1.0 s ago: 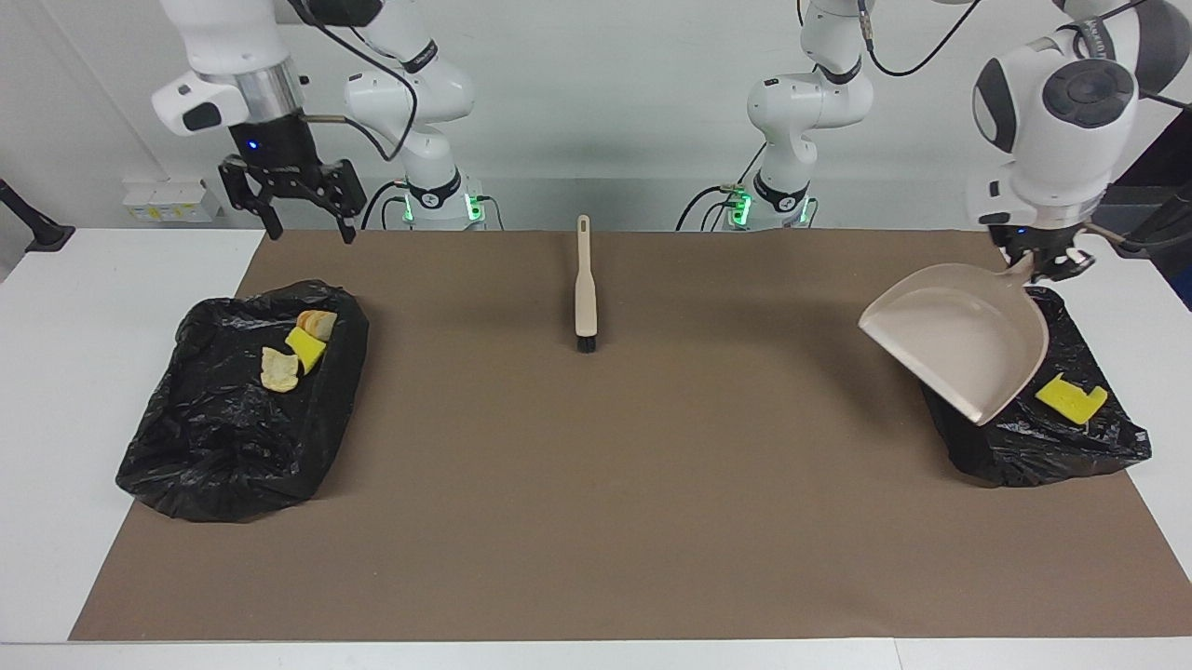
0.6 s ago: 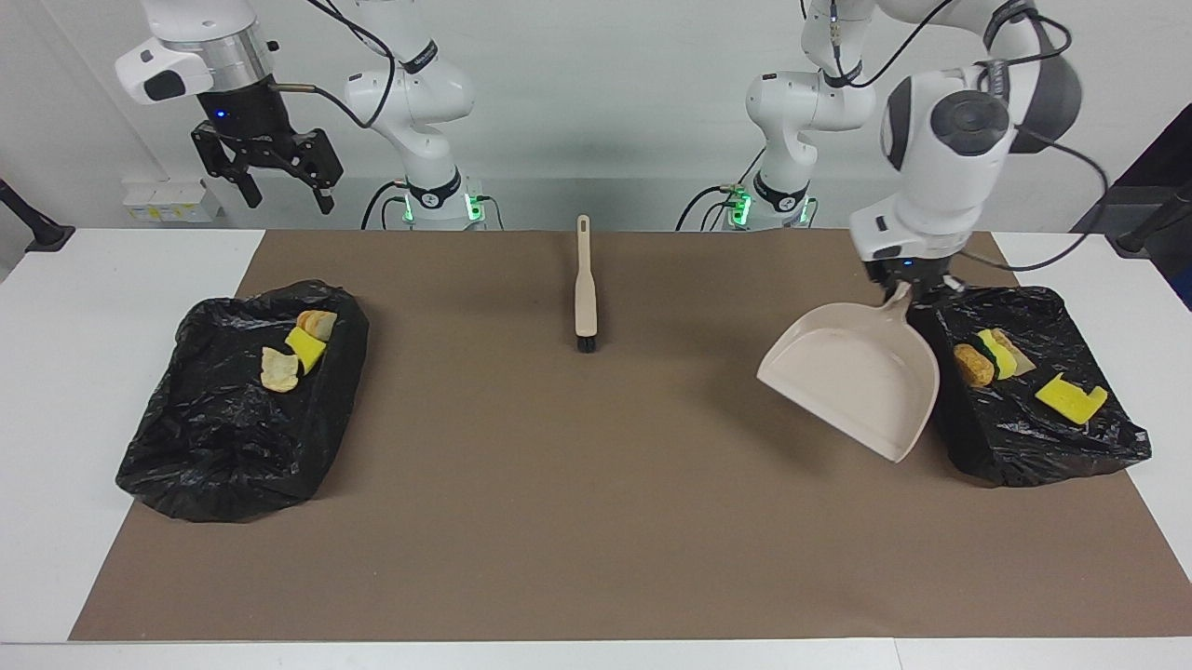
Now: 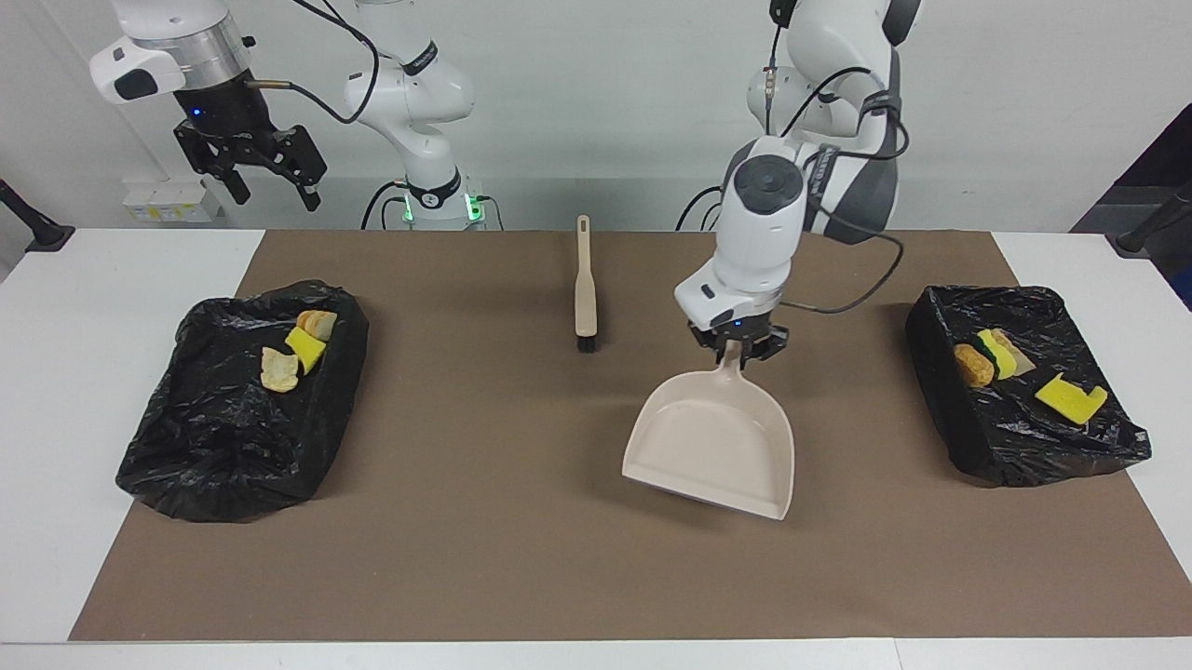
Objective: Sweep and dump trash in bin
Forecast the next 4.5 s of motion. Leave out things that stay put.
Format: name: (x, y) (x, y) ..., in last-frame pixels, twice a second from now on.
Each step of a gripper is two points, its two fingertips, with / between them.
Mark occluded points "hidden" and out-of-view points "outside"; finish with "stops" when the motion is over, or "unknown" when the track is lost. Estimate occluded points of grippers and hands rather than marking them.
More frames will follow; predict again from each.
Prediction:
beige dustpan: (713, 439) (649, 448) (607, 462) (596, 458) stops
robot's left gripper: (722, 361)/(742, 365) (643, 374)/(662, 375) (596, 394)/(614, 393) (587, 393)/(604, 392) (584, 399)/(636, 398) (703, 358)/(766, 361) (814, 299)/(884, 305) (877, 239)/(948, 248) (909, 198)/(982, 208) (941, 195)/(1015, 202)

